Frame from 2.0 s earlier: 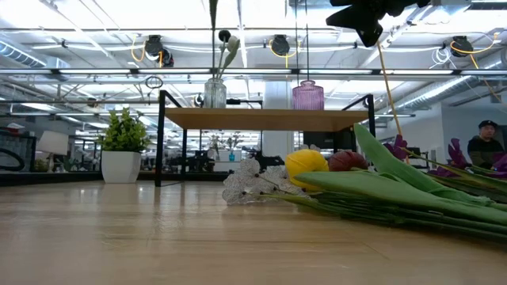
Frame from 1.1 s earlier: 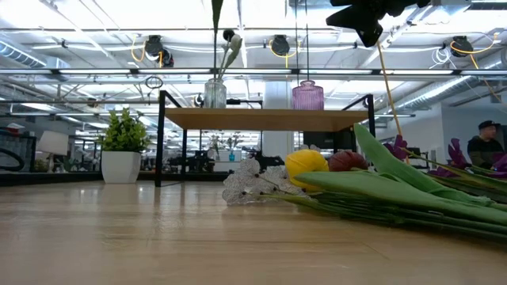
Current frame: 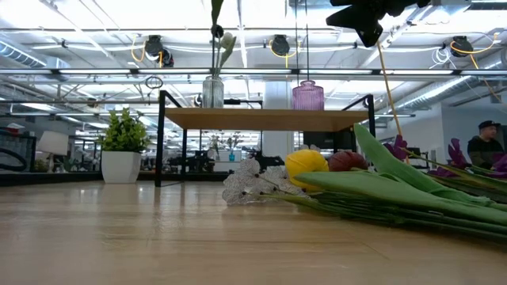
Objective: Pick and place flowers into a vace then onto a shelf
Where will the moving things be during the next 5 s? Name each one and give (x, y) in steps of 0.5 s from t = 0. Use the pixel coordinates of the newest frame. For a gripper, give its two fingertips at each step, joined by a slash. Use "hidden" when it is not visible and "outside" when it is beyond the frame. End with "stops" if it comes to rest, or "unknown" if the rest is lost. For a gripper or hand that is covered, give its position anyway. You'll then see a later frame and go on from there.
robot's right gripper: (331, 0)/(327, 18) (331, 0)/(327, 17) outside/(328, 14) outside/(434, 23) outside outside outside (427, 107)/(427, 108) outside outside outside

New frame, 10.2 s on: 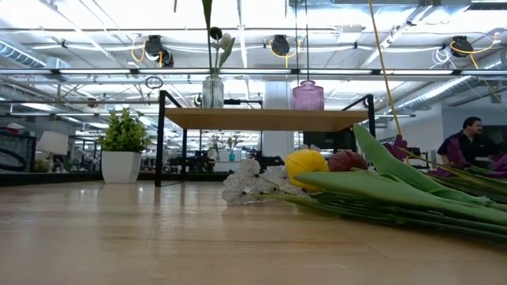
yellow tulip: (175, 6) (196, 25) (218, 33) (219, 36) (220, 44) (222, 46) (223, 49) stops
robot's left gripper: outside outside outside (228, 0)/(229, 0) (228, 25)/(230, 24) (226, 28)/(232, 27) (228, 10)/(241, 7) outside outside outside outside

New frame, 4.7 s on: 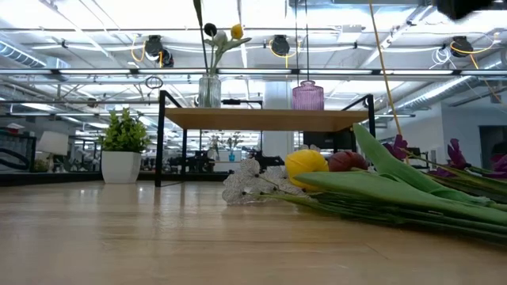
yellow tulip: (388, 190) (388, 190) (388, 190) (388, 190) (388, 190) (389, 190) (391, 192) (392, 191) (390, 192) (394, 63) (415, 9)
dark red tulip: (408, 178) (407, 178) (406, 178) (406, 178) (406, 178) (407, 178) (410, 178) (412, 178) (400, 182) (338, 162) (346, 185)
white blossom bunch: (337, 201) (337, 201) (337, 201) (337, 201) (337, 201) (337, 201) (337, 201) (338, 202) (331, 199) (305, 147) (332, 117)
purple flower bunch: (453, 174) (447, 178) (446, 179) stops
robot's left gripper: outside outside outside outside outside outside (298, 161)/(349, 135) (287, 173)/(336, 152) (301, 171)/(315, 166) (314, 77)/(315, 76) outside
robot's right gripper: outside outside (410, 134)/(413, 144) (454, 4)/(452, 14) outside outside/(405, 30) outside/(403, 24) outside/(410, 19) outside/(407, 15) outside/(402, 7) outside/(349, 4)

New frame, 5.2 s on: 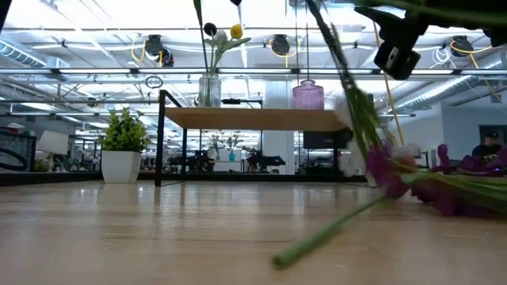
yellow tulip: (428, 8) (432, 13) (444, 16) hidden hidden (302, 30) (287, 39) (271, 47) (265, 48) (264, 44) (265, 44)
dark red tulip: (368, 206) (357, 208) (349, 209) stops
white blossom bunch: (356, 111) (317, 154) (285, 188) stops
robot's right gripper: outside/(355, 5) outside outside outside outside outside (287, 3)/(288, 4) outside outside outside/(364, 14) (430, 97)/(433, 124)

